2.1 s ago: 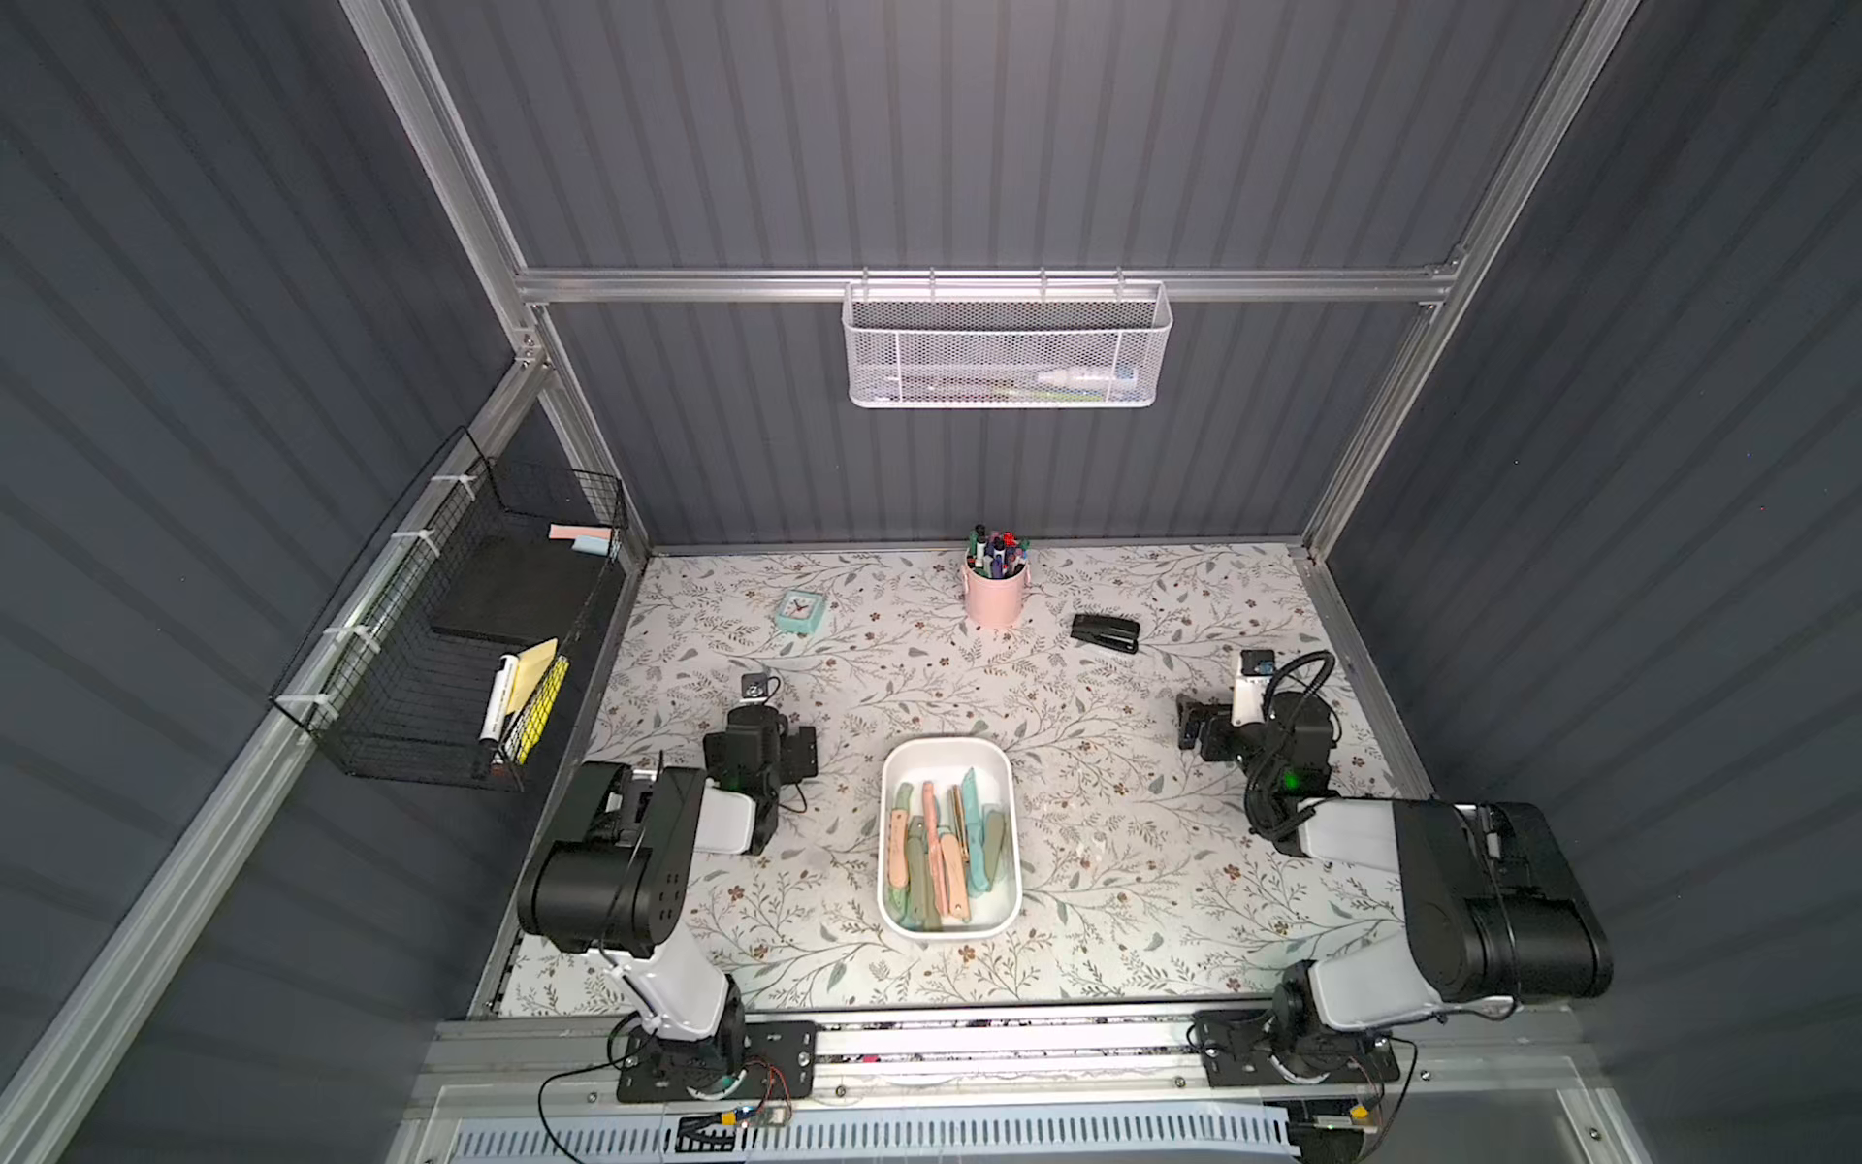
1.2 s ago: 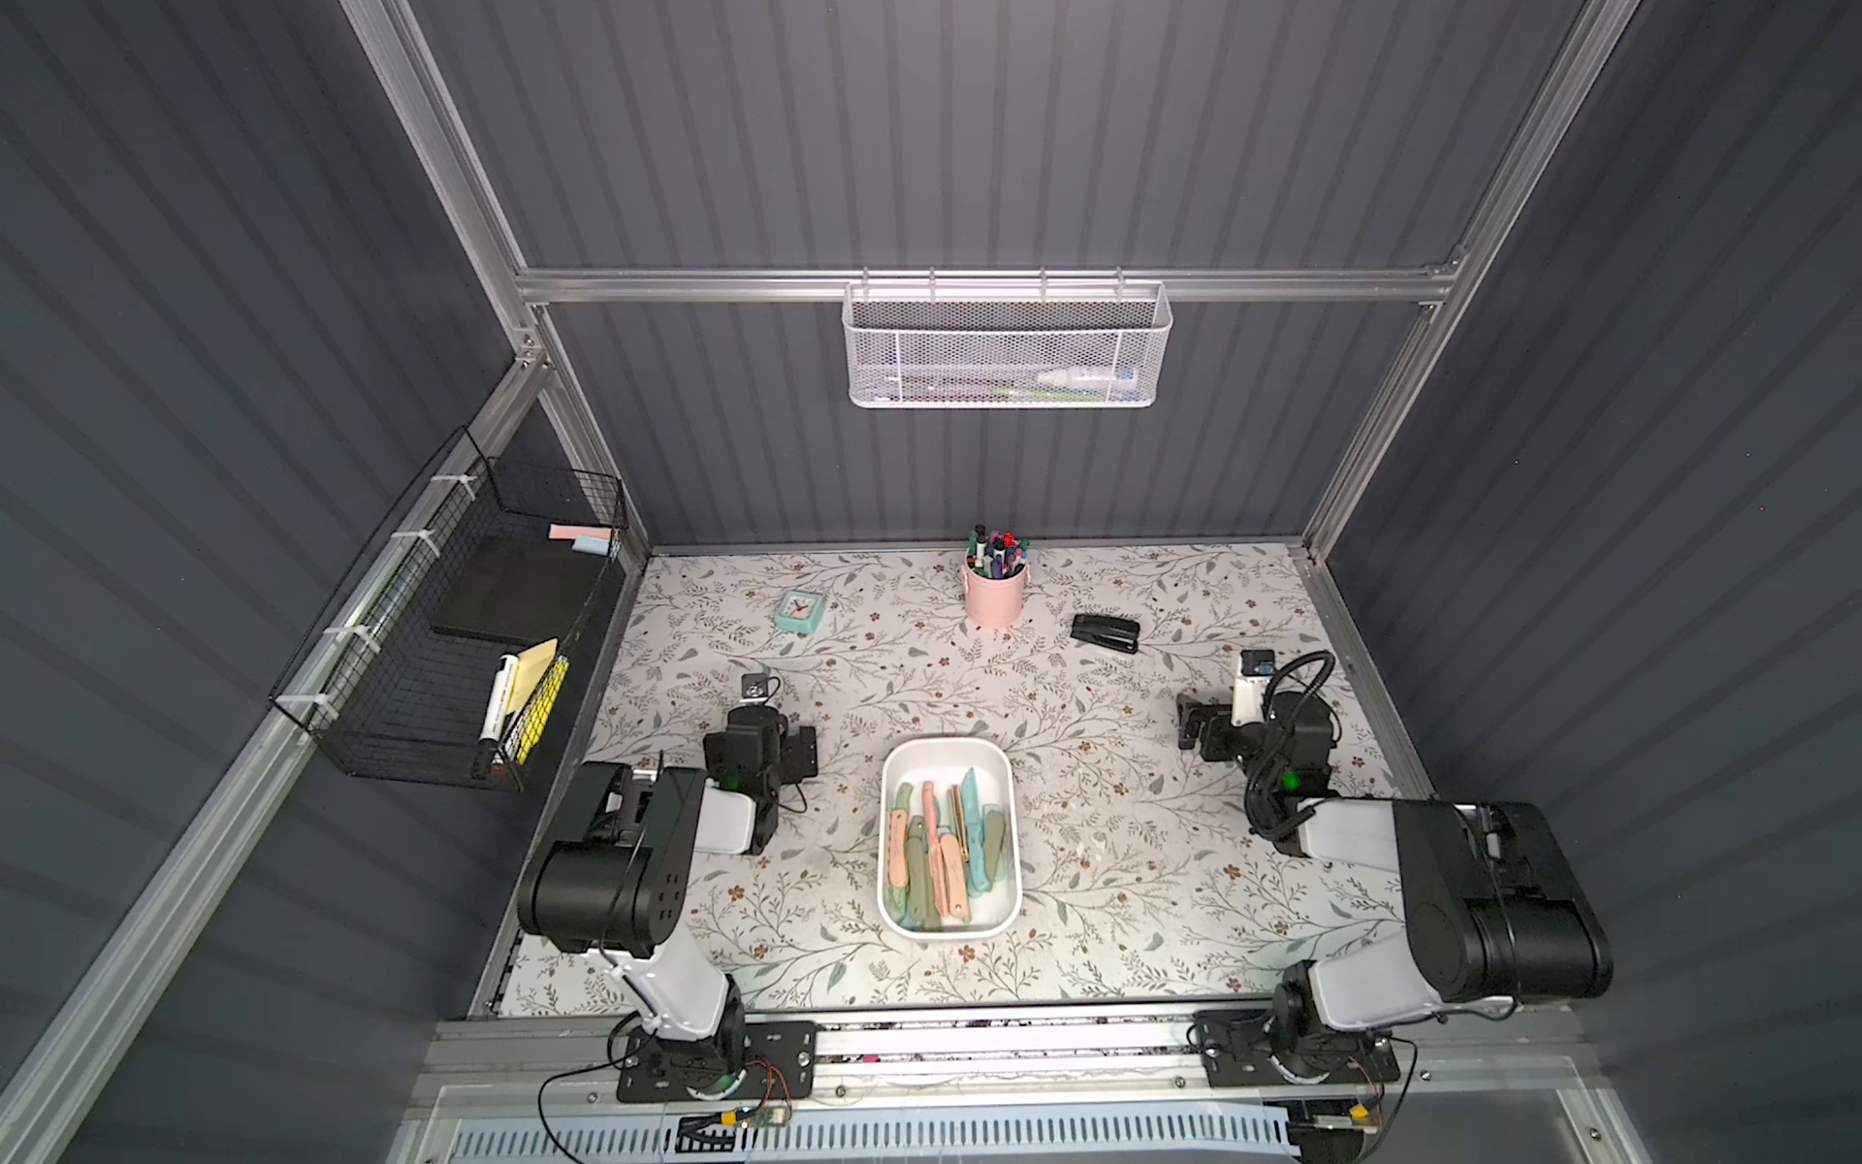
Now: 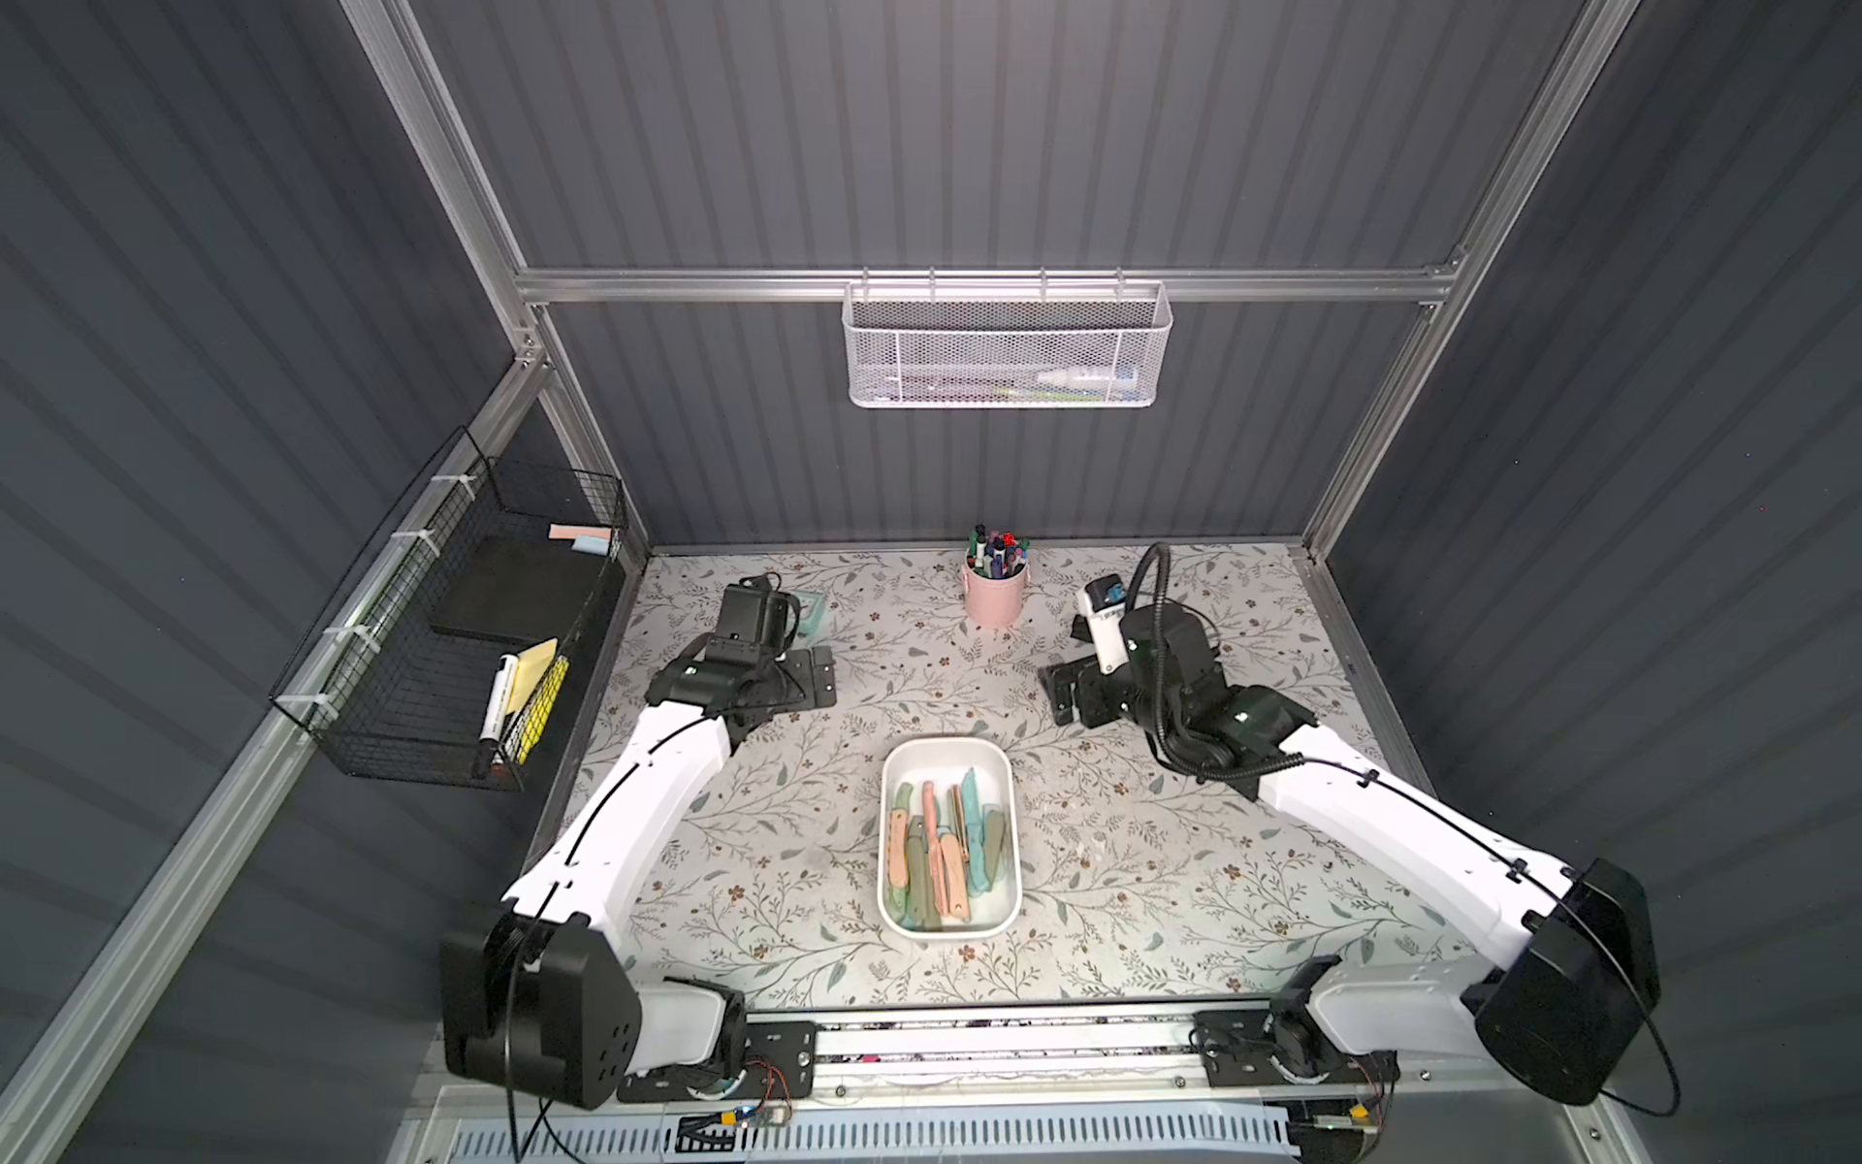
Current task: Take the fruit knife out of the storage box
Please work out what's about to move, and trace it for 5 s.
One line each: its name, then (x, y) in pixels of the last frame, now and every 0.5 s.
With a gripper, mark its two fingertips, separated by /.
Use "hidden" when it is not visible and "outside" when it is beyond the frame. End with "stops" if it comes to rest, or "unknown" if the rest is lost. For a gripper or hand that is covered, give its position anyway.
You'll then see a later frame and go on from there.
pink folding fruit knife: (957, 879) (957, 879) (957, 879) (957, 879) (961, 876) (966, 873) (966, 863) (967, 842) (1002, 798) (1035, 771) (1053, 771)
left gripper: (832, 675)/(707, 675) (832, 739)/(707, 739) (822, 742)/(702, 742) (820, 742)/(701, 742) (826, 742)/(721, 742) (855, 747)/(801, 750) (886, 763)/(878, 772) (887, 777)/(881, 786) stops
right gripper: (1044, 690)/(1152, 672) (957, 812)/(989, 818) (947, 848)/(972, 852) (946, 858)/(967, 860) (948, 857)/(967, 856) (951, 856)/(969, 853) (951, 846)/(969, 843) (954, 828)/(972, 825) (992, 783)/(1010, 782) (1025, 759)/(1043, 759) (1041, 762)/(1059, 762)

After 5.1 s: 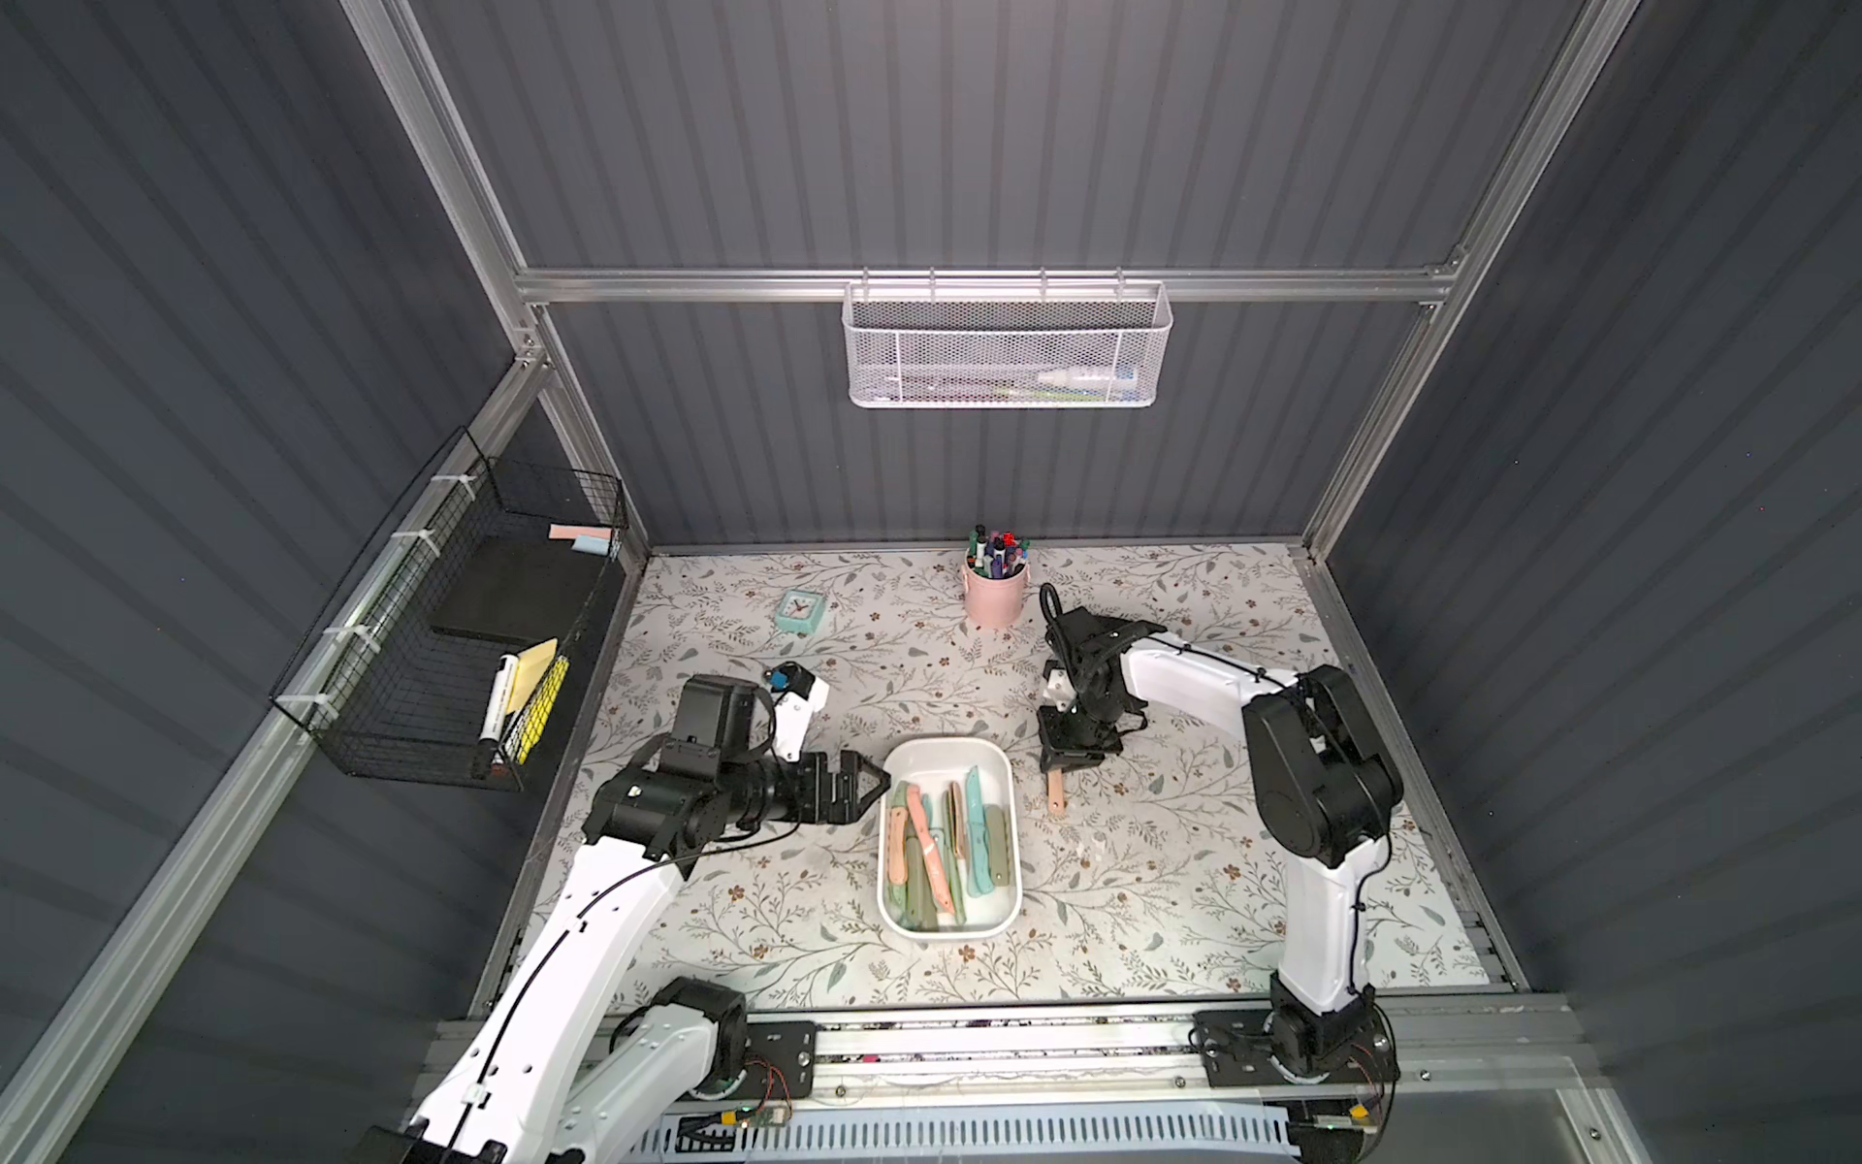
right gripper: (1044, 762)/(1062, 762) (1042, 760)/(1062, 760) (1042, 754)/(1065, 754) (998, 776)/(1021, 777) (954, 799)/(978, 801) (938, 800)/(962, 800) (939, 801)/(962, 799) (940, 803)/(963, 800) (943, 805)/(961, 802) (946, 802)/(960, 799) (959, 781)/(974, 780)

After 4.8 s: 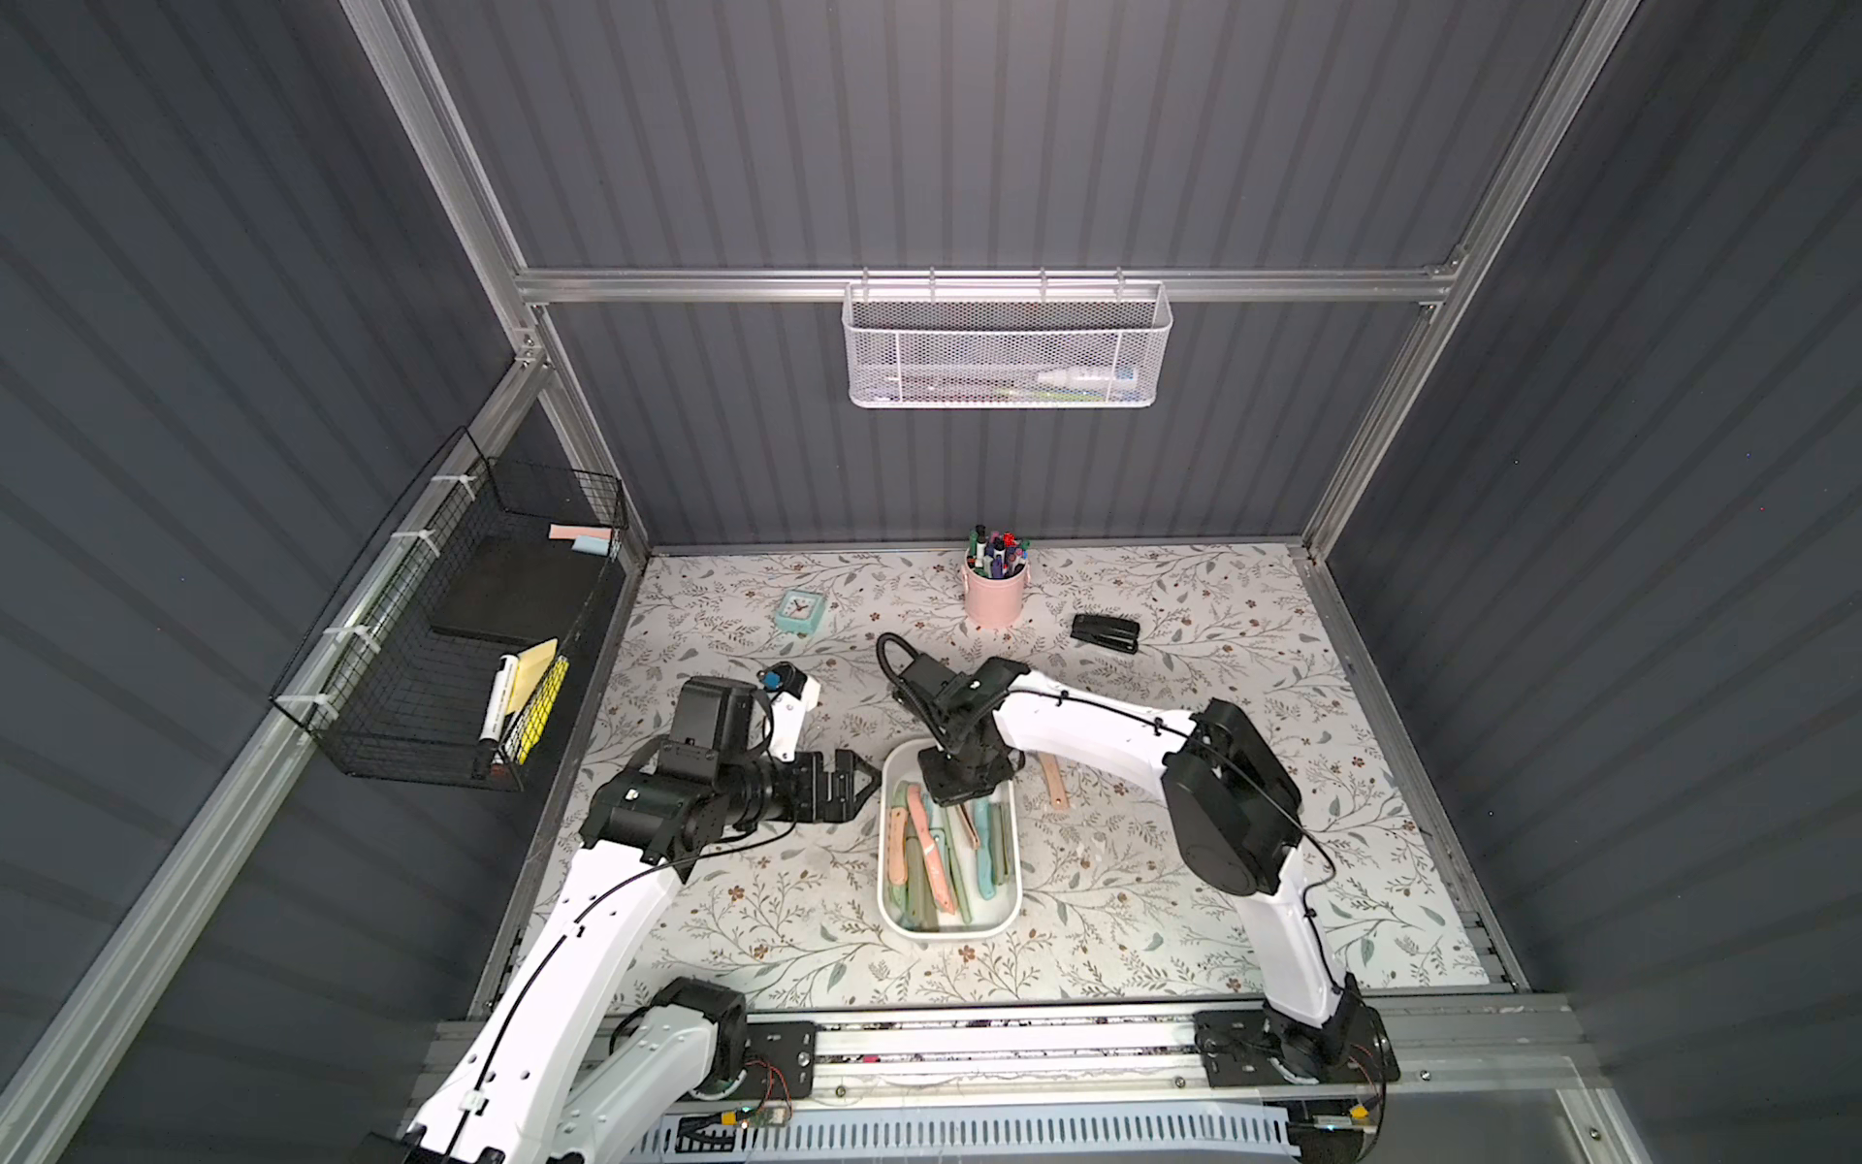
pink folding fruit knife: (960, 812) (999, 768) (1062, 755) stops
right gripper: (946, 797)/(960, 794) (987, 749)/(1001, 751) (1050, 739)/(1065, 742) (1065, 744)/(1079, 746) (1057, 742)/(1072, 743) (1056, 745)/(1073, 745) (1054, 765)/(1074, 773) (1028, 766)/(1049, 776) (999, 764)/(1022, 775) (949, 796)/(973, 803) (917, 809)/(943, 812)

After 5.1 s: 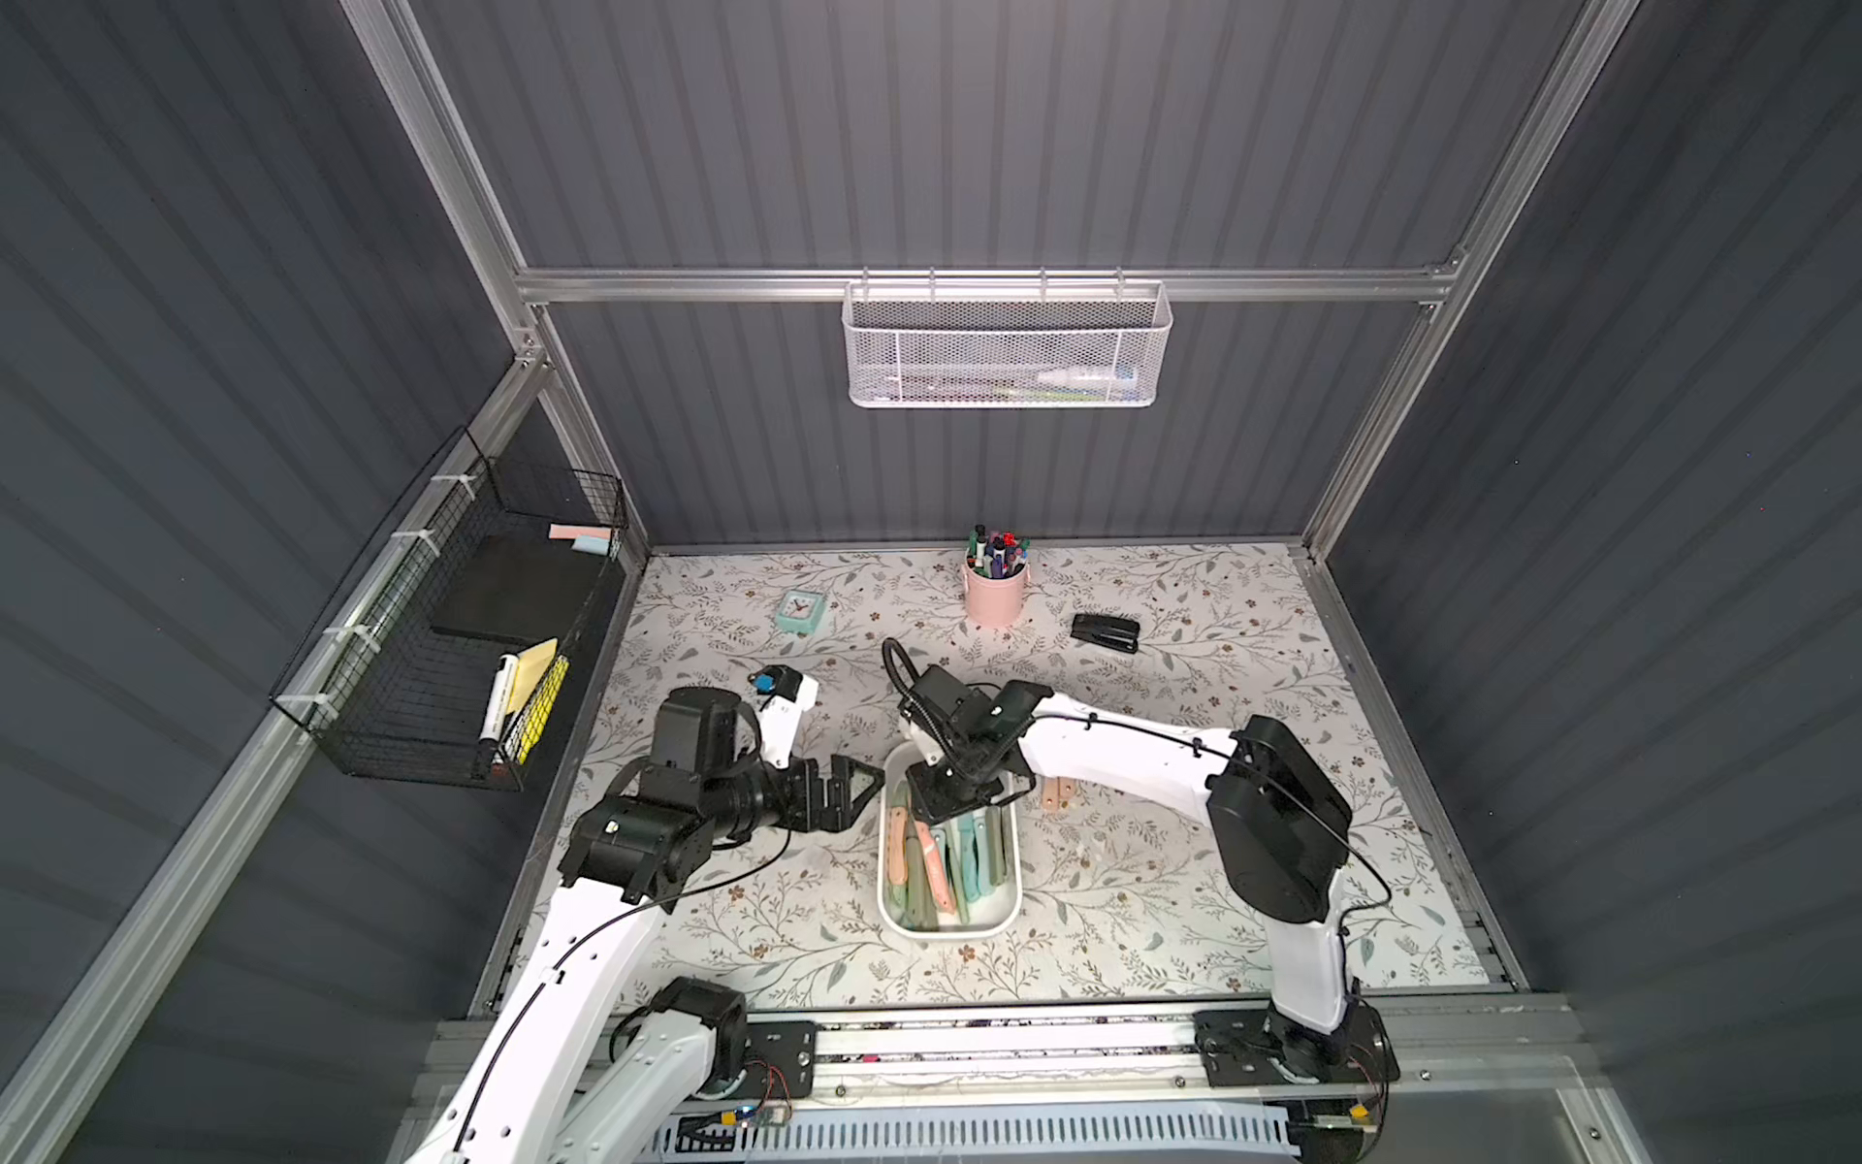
long pink fruit knife: (928, 850) (931, 850) (934, 848) (937, 847) (934, 847) (943, 841) (1007, 807) (1079, 768) stops
right gripper: (913, 809)/(940, 812) (911, 818)/(934, 818) (912, 819)/(932, 816) (913, 821)/(931, 815) (911, 821)/(928, 815) (919, 818)/(937, 812) (989, 781)/(1007, 779) (1066, 739)/(1084, 741) (1076, 736)/(1094, 739) stops

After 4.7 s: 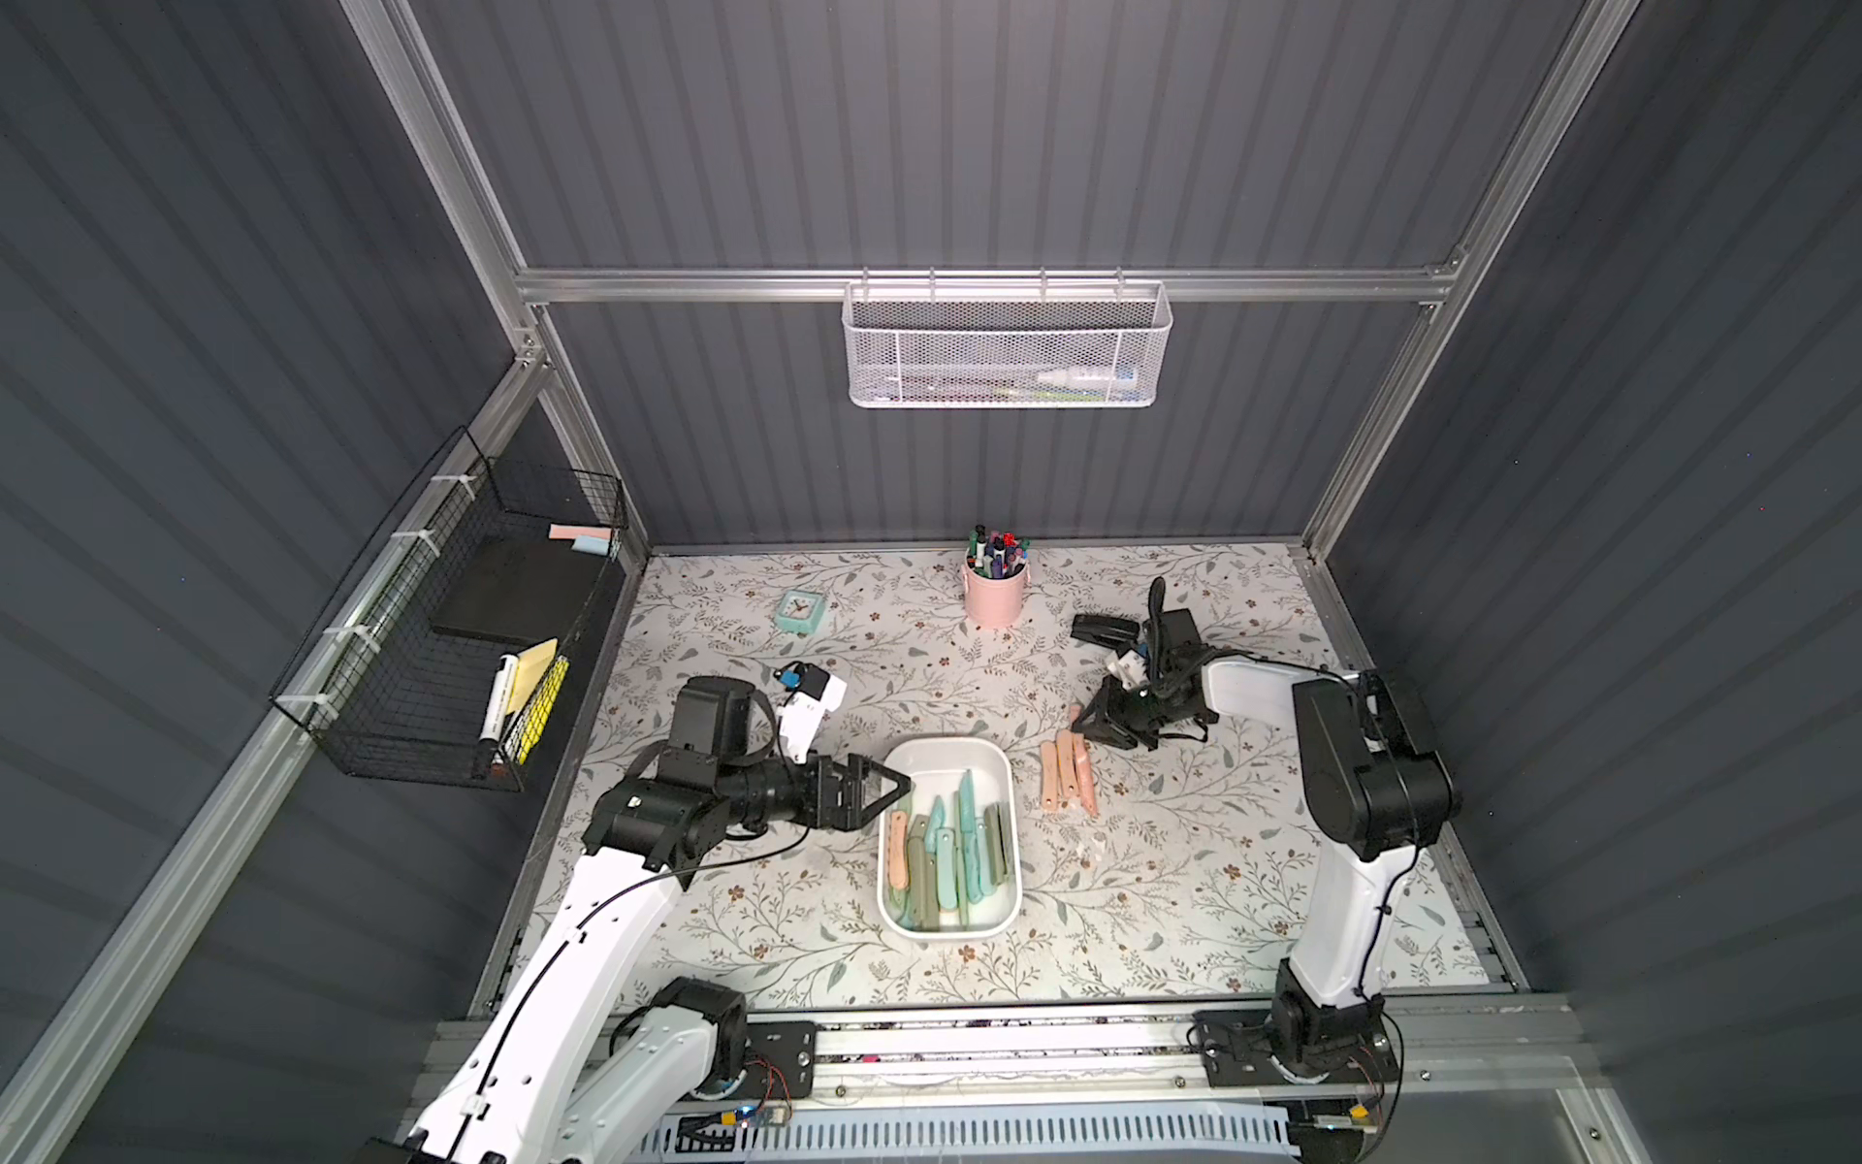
left gripper: (913, 780)/(908, 789) (913, 780)/(908, 789) (912, 780)/(906, 789) (911, 780)/(905, 789) (906, 786)/(900, 794) (893, 789)/(887, 799) (871, 784)/(863, 795) (888, 794)/(882, 804) stops
right gripper: (1071, 727)/(1085, 730) (1068, 722)/(1088, 730) (1073, 713)/(1101, 729) (1076, 703)/(1108, 720) (1053, 726)/(1084, 739) (1010, 768)/(1039, 780) (961, 802)/(988, 816) (940, 832)/(966, 840) stops

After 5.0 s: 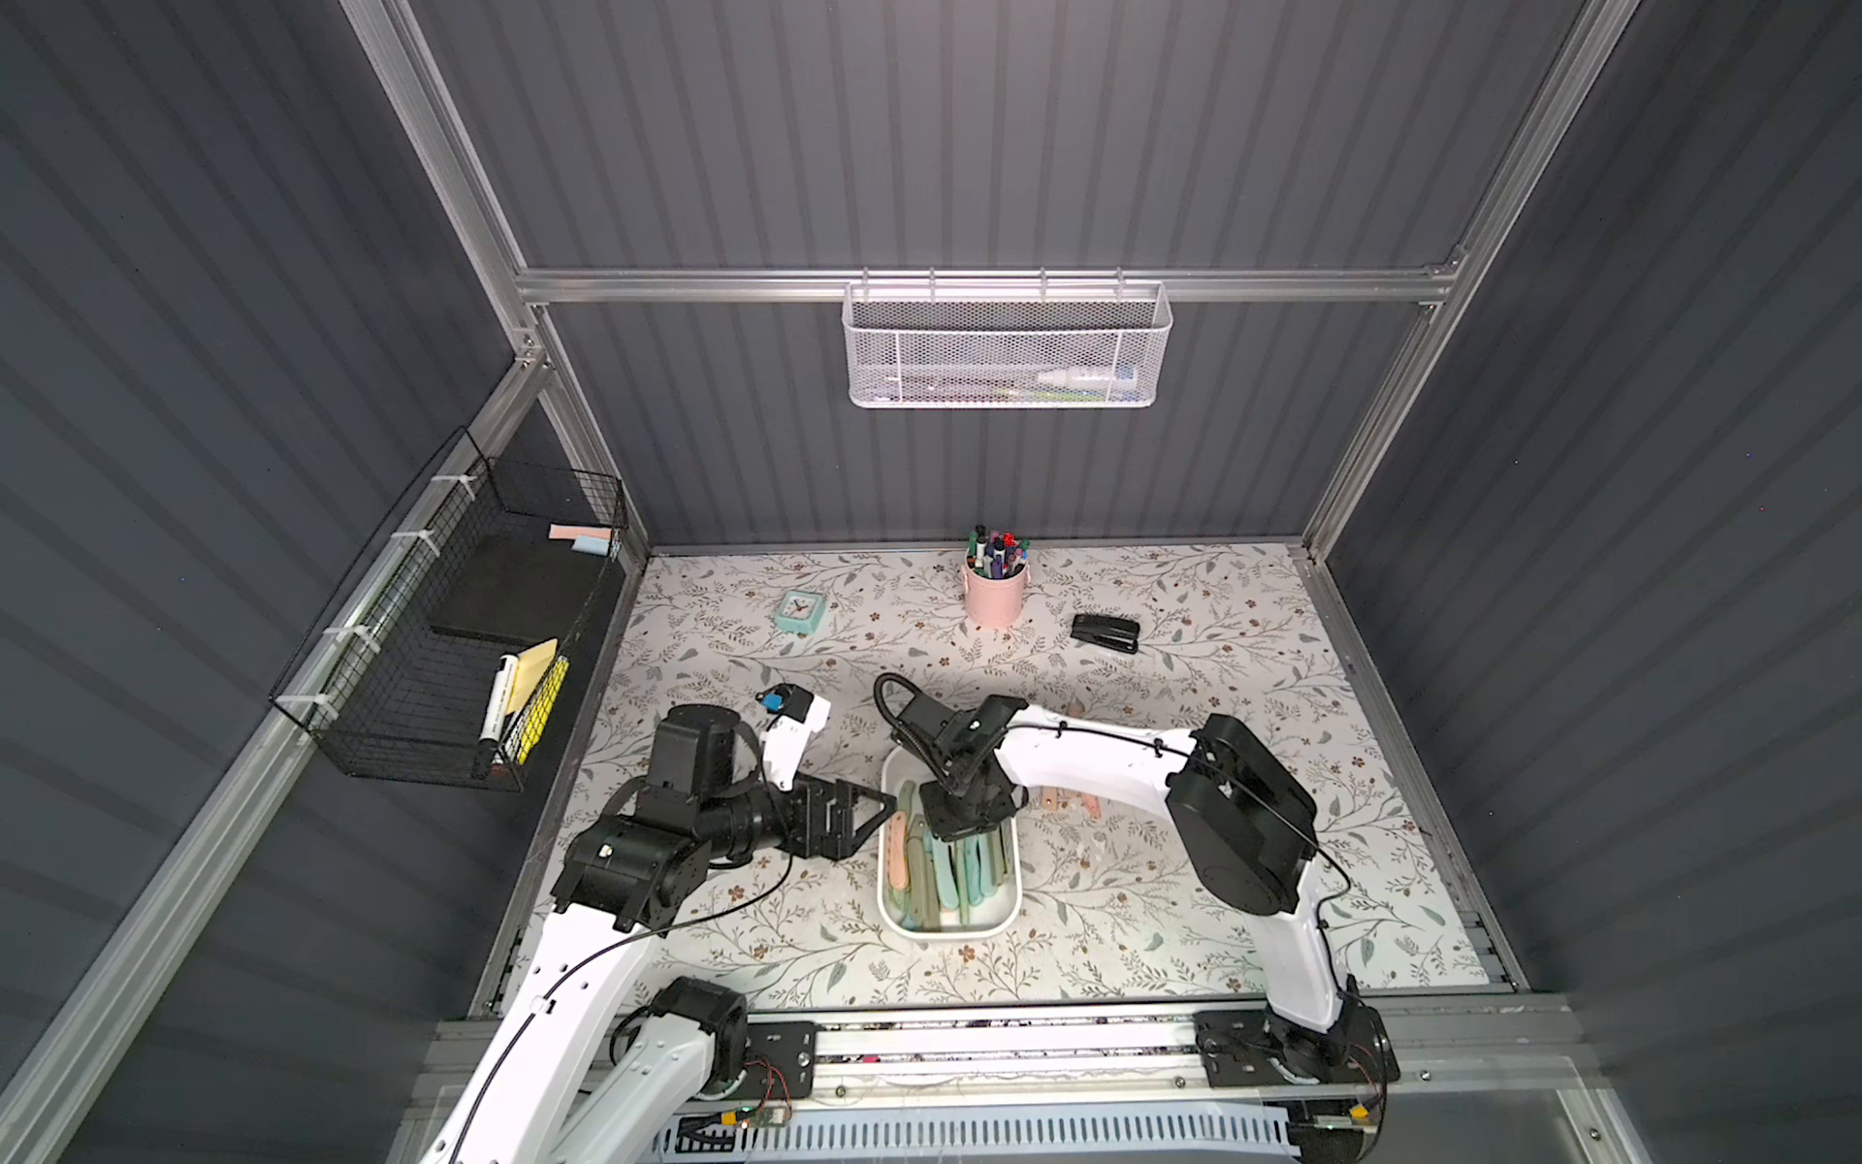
light green fruit knife: (957, 858) (966, 856) (981, 832) (994, 800) (1008, 768) (1021, 736) (1006, 768) (990, 801) (978, 826) stops
right gripper: (943, 829)/(960, 829) (949, 829)/(963, 826) (966, 797)/(981, 794) (992, 771)/(1005, 772) (1018, 745)/(1029, 750) (1044, 719)/(1053, 727) (1016, 730)/(1029, 737) (988, 742)/(1005, 746) (960, 757)/(981, 757) (945, 741)/(963, 739) (929, 738)/(946, 736)

